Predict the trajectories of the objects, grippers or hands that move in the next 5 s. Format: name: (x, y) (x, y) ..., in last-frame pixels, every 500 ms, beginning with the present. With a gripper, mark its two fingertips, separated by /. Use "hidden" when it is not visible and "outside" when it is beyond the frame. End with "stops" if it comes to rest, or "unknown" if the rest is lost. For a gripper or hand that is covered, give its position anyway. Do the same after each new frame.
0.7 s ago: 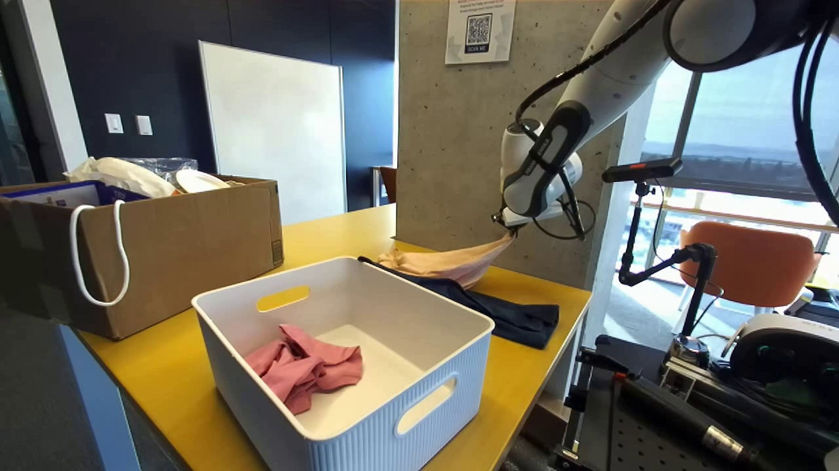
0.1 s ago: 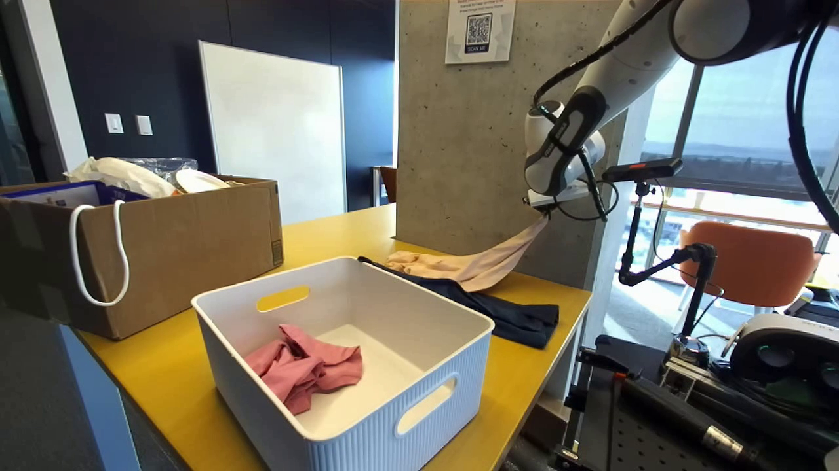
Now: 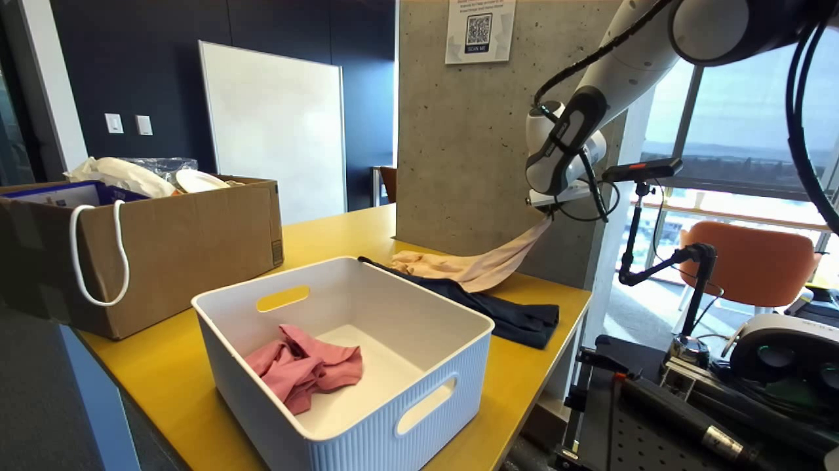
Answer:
gripper: (551, 217)/(549, 218) (562, 217)/(555, 219) (546, 216)/(522, 223) (539, 238)/(505, 249) (519, 262)/(487, 274) (509, 282)/(480, 297) (513, 296)/(487, 313) (512, 304)/(486, 321) (512, 298)/(487, 314) (508, 295)/(485, 309) (496, 302)/(488, 308)

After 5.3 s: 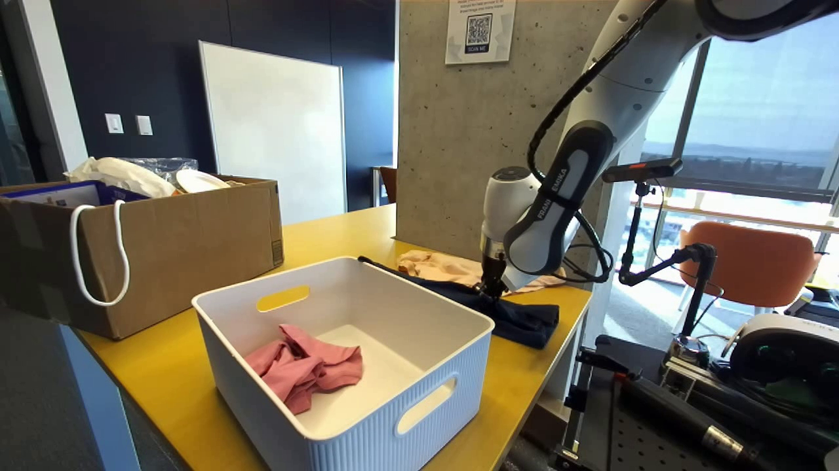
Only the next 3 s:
navy cloth: (485, 307) (486, 308) (486, 309) (484, 322) (485, 333) (483, 339) (482, 340)
gripper: (493, 305)/(491, 305) (490, 299)/(489, 300) (473, 289)/(471, 289) (455, 299)/(454, 300) (471, 312)/(470, 313) (462, 311)/(458, 317) (486, 284)/(471, 303)

